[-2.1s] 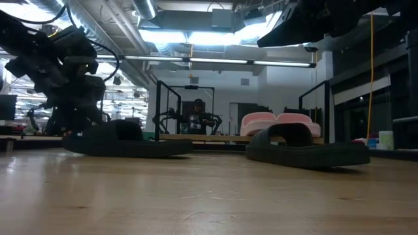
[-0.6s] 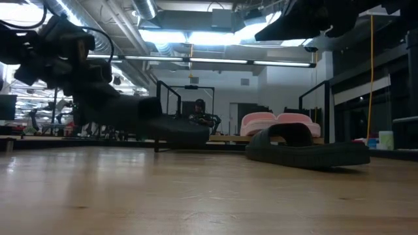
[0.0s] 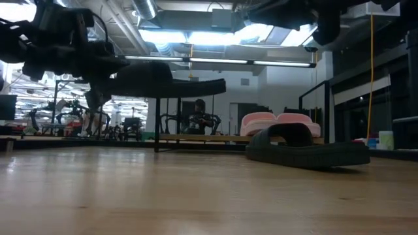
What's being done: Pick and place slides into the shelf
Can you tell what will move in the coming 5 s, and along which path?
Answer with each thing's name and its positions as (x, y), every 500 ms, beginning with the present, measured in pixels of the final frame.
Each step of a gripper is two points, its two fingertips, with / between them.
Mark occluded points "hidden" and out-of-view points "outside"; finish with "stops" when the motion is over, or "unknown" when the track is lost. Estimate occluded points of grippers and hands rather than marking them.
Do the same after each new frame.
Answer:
black slide sandal: (163, 82) (180, 56) (200, 47) (201, 55) (201, 57) (201, 56) (204, 57) (213, 60) (231, 57) (233, 42) (228, 54)
robot's left gripper: (128, 65)/(128, 65) (145, 42)/(145, 42) (164, 32)/(164, 32) (167, 38)/(167, 38) (167, 38)/(167, 38) (167, 37)/(167, 37) (169, 42)/(168, 37) (174, 49)/(172, 41) (178, 54)/(177, 49) (179, 41)/(177, 41) (178, 46)/(177, 46)
robot's right gripper: (251, 18)/(250, 15) (247, 11)/(245, 4) (218, 17)/(217, 7) (200, 32)/(197, 21) (196, 41)/(193, 32) (194, 38)/(192, 31) (195, 36)/(194, 36) (207, 40)/(207, 39) (220, 40)/(220, 40) (225, 21)/(226, 21) (217, 43)/(217, 43)

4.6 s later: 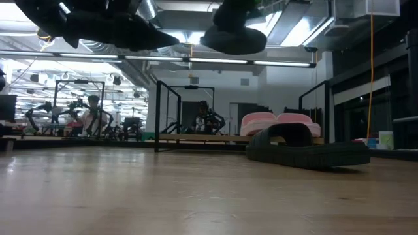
black slide sandal: (233, 39) (227, 58) (221, 77) (220, 88) (221, 100) (220, 104) (223, 106) (226, 109) (227, 111) (229, 113) (231, 114)
robot's left gripper: (179, 42)/(177, 41) (178, 46)/(177, 46) (177, 52)/(176, 52) stops
robot's right gripper: (226, 22)/(226, 22) (217, 49)/(217, 49) (214, 68)/(214, 68) (220, 71)/(220, 71) (221, 86)/(221, 86) (218, 88)/(218, 88) (221, 90)/(221, 90) (223, 95)/(223, 95) (226, 97)/(226, 97) (228, 99)/(228, 99) (227, 101)/(227, 101)

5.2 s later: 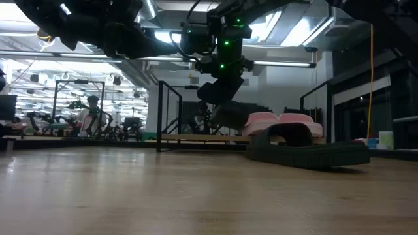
black slide sandal: (230, 116) (227, 119) (226, 121) (224, 123) stops
robot's right gripper: (226, 103)/(227, 102) (225, 104)/(227, 103) (227, 104)/(228, 103) (227, 107)/(229, 105) (222, 111)/(229, 106) (221, 112)/(228, 107) (215, 94)/(222, 89) (223, 115)/(227, 110) (221, 113)/(225, 109) (222, 113)/(226, 109) (220, 115)/(223, 112)

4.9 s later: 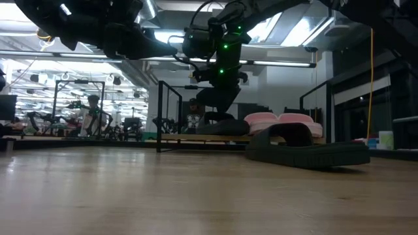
robot's left gripper: (176, 52)/(172, 53) (176, 52)/(172, 53) (177, 51)/(173, 51) (177, 51)/(173, 51) (177, 51)/(173, 52) (177, 51)/(173, 52) (177, 51)/(173, 52) (168, 74)/(163, 74) (160, 85)/(153, 84) (158, 81)/(149, 80) (156, 81)/(146, 80)
robot's right gripper: (220, 115)/(223, 111) (223, 114)/(223, 114) (232, 116)/(232, 116) (227, 113)/(229, 112) (214, 96)/(216, 94) (213, 99)/(218, 92) (213, 101)/(220, 93) (214, 102)/(220, 95) (225, 115)/(229, 105) (219, 111)/(223, 101) (219, 117)/(225, 108)

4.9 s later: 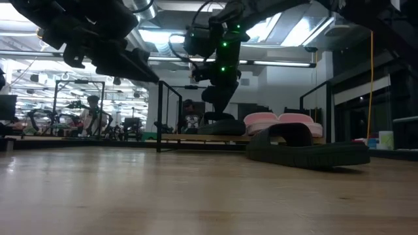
black slide sandal: (222, 125) (222, 124) (220, 124) (221, 124) (223, 124) (227, 123) (230, 122) (232, 122) stops
robot's right gripper: (217, 115)/(223, 106) (220, 118)/(226, 109) (222, 115)/(224, 112) (222, 114)/(222, 114) (225, 115)/(225, 115) (230, 110)/(230, 110) (234, 110)/(234, 110) (235, 111)/(235, 111) (235, 113)/(236, 110) stops

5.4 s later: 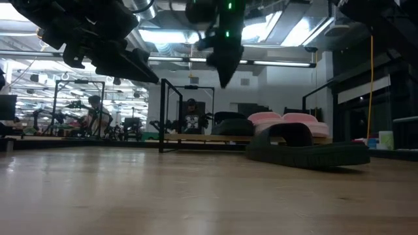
robot's left gripper: (156, 81)/(147, 80) (159, 80)/(151, 79) (163, 77)/(158, 75) (163, 75)/(156, 73) (161, 70)/(153, 67) (164, 63)/(157, 59) (164, 63)/(157, 60) (164, 64)/(156, 60) (163, 66)/(156, 62) stops
robot's right gripper: (223, 89)/(226, 85) (235, 52)/(239, 50) (223, 46)/(227, 45) (215, 57)/(223, 53) (234, 69)/(244, 66) (272, 60)/(272, 63) (282, 73)/(282, 76) (283, 77)/(280, 76) (294, 112)/(288, 104) (290, 123)/(286, 113) (292, 132)/(288, 124)

